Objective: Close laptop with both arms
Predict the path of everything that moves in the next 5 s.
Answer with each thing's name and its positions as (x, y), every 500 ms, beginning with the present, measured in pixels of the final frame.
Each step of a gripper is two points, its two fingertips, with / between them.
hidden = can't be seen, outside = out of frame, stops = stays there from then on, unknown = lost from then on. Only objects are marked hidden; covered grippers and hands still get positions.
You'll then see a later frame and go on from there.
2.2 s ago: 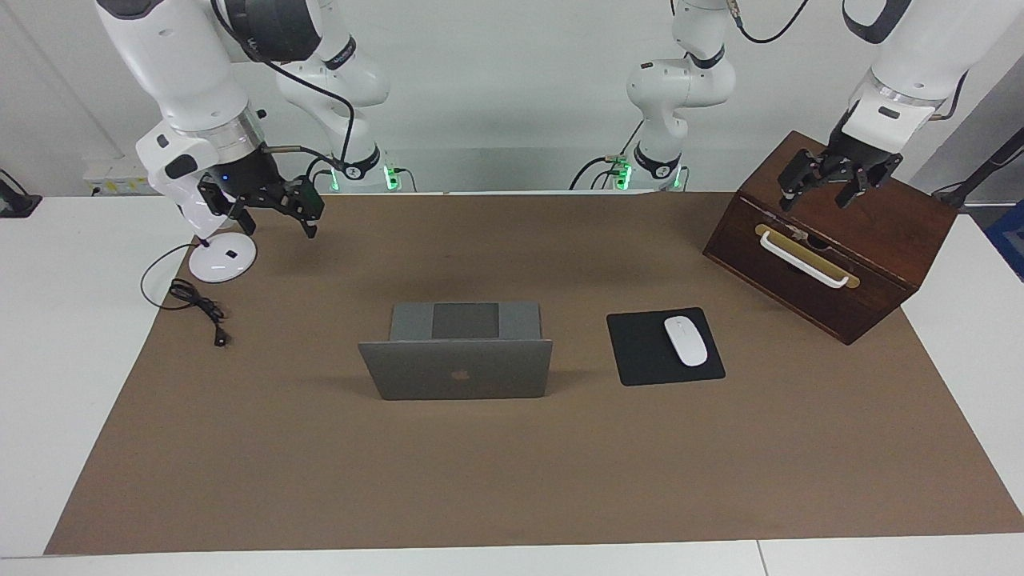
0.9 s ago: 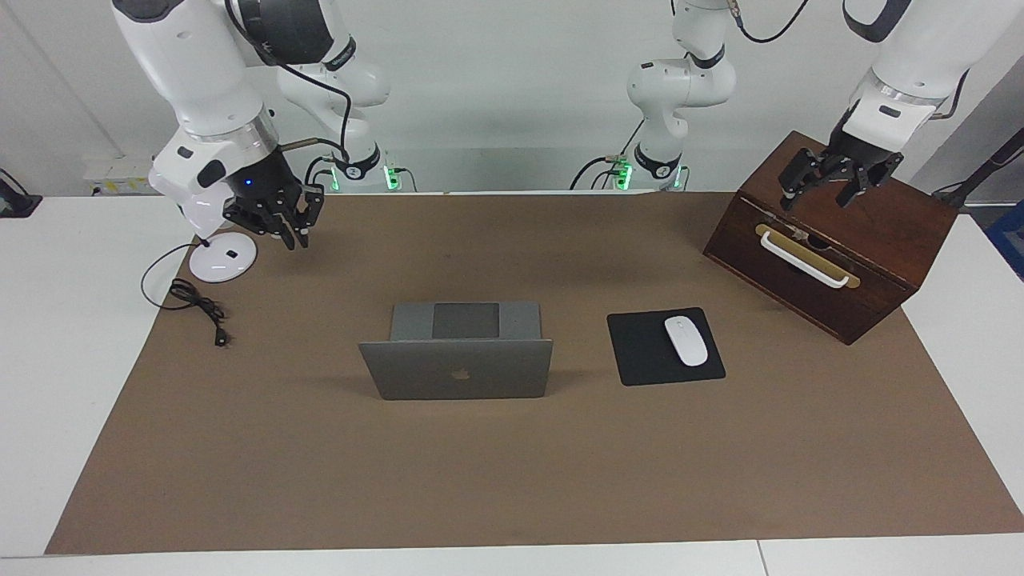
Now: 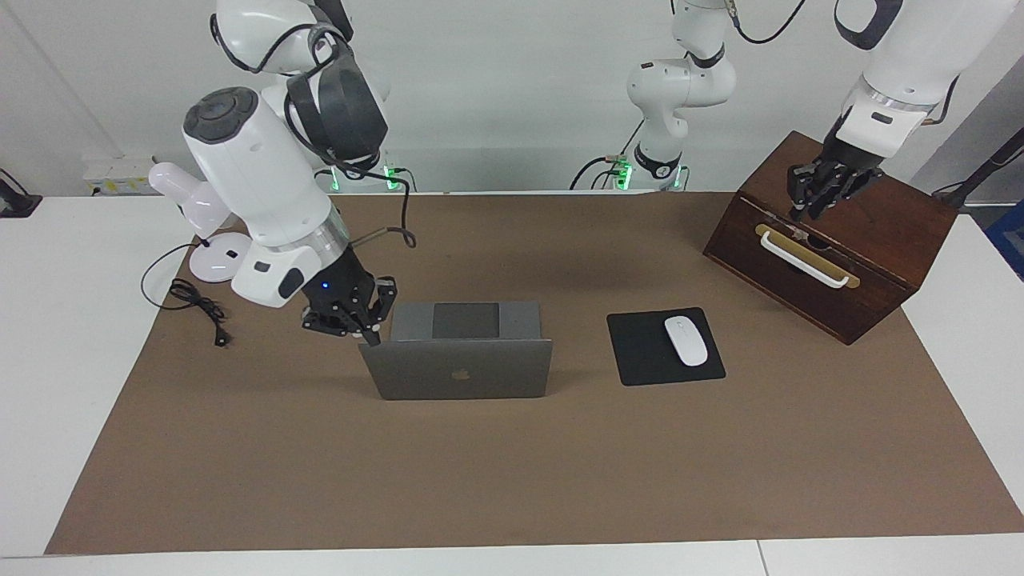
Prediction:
robot's left gripper: (796, 215)/(815, 214) (806, 222)/(807, 222) (739, 257)/(739, 257) (663, 255)/(663, 255) (607, 253)/(607, 254) (553, 273)/(554, 273) (534, 290)/(534, 290) (529, 306)/(529, 307) (531, 314)/(531, 314) stops
robot's right gripper: (372, 342)/(373, 341) (393, 391)/(393, 391) (408, 392)/(408, 392) (422, 388)/(422, 388) (427, 379)/(428, 379) (428, 374)/(429, 374) (429, 369)/(430, 369) (430, 366)/(430, 366) (430, 365)/(430, 364) (430, 360)/(430, 360) (429, 355)/(429, 354)

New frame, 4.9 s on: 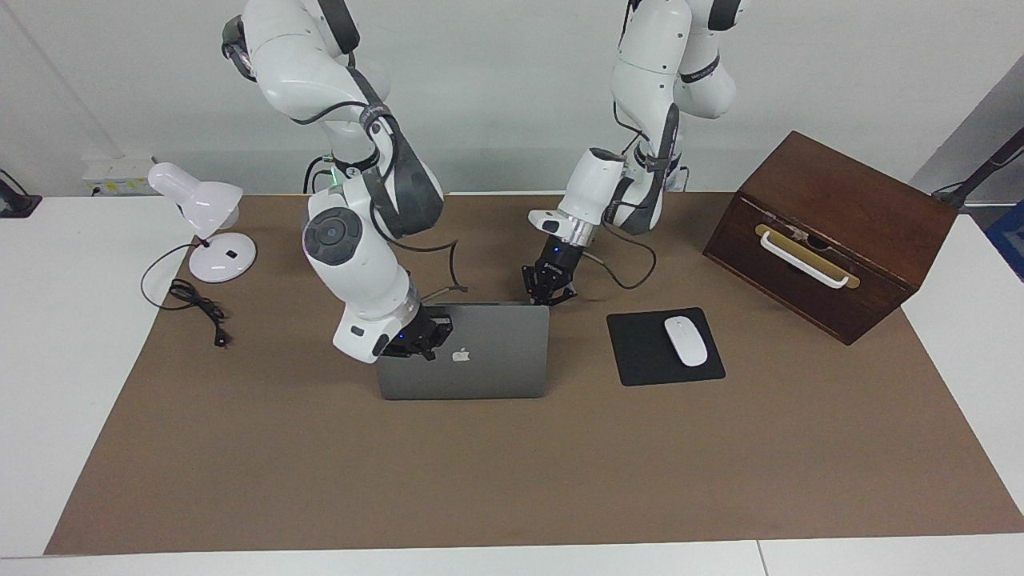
robot's left gripper: (534, 318)/(534, 318) (535, 317)/(536, 317) (535, 317)/(535, 317) (535, 317)/(535, 317) (535, 317)/(535, 317) (535, 317)/(535, 317) (535, 317)/(535, 317) (535, 317)/(536, 317) (538, 314)/(538, 314) (552, 285)/(552, 285) (578, 251)/(578, 251)
robot's right gripper: (429, 356)/(429, 356) (429, 348)/(429, 348) (427, 344)/(427, 344) (426, 345)/(427, 345) (428, 346)/(429, 346) (428, 346)/(429, 346) (424, 341)/(425, 341) (415, 322)/(415, 322) (411, 294)/(411, 294) (386, 261)/(405, 259) (324, 227)/(379, 225)

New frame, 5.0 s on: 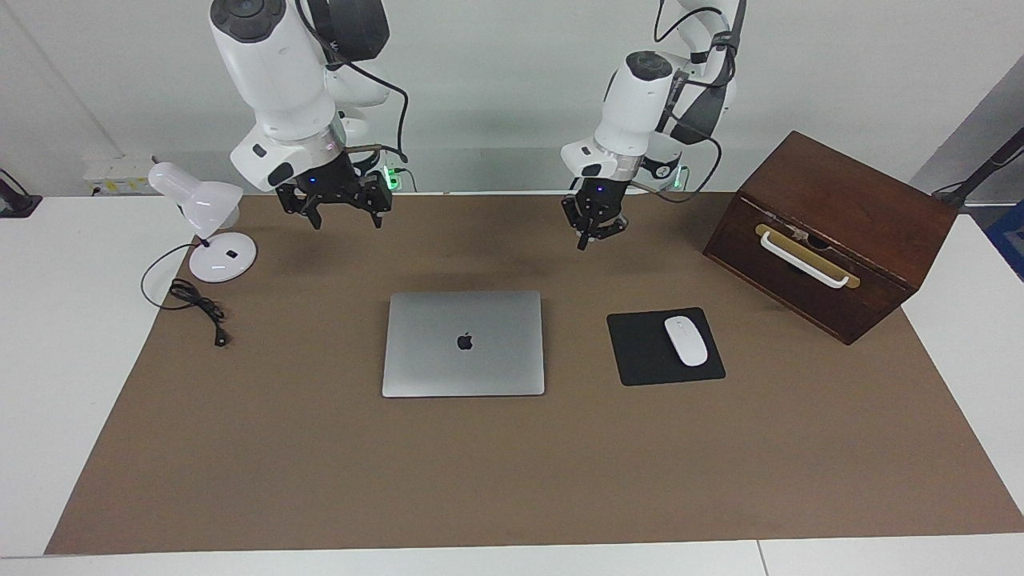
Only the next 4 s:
robot's left gripper: (581, 248)/(582, 248) (626, 216)/(633, 219) (677, 204)/(724, 213) (736, 205)/(785, 207) (772, 192)/(821, 189) (775, 213)/(824, 209) (765, 223)/(814, 219) (768, 222)/(817, 219) (776, 214)/(826, 211)
robot's right gripper: (320, 226)/(376, 225) (275, 226)/(330, 228) (252, 227)/(306, 230) (207, 225)/(259, 234) (194, 238)/(249, 244) (202, 246)/(262, 245) stops

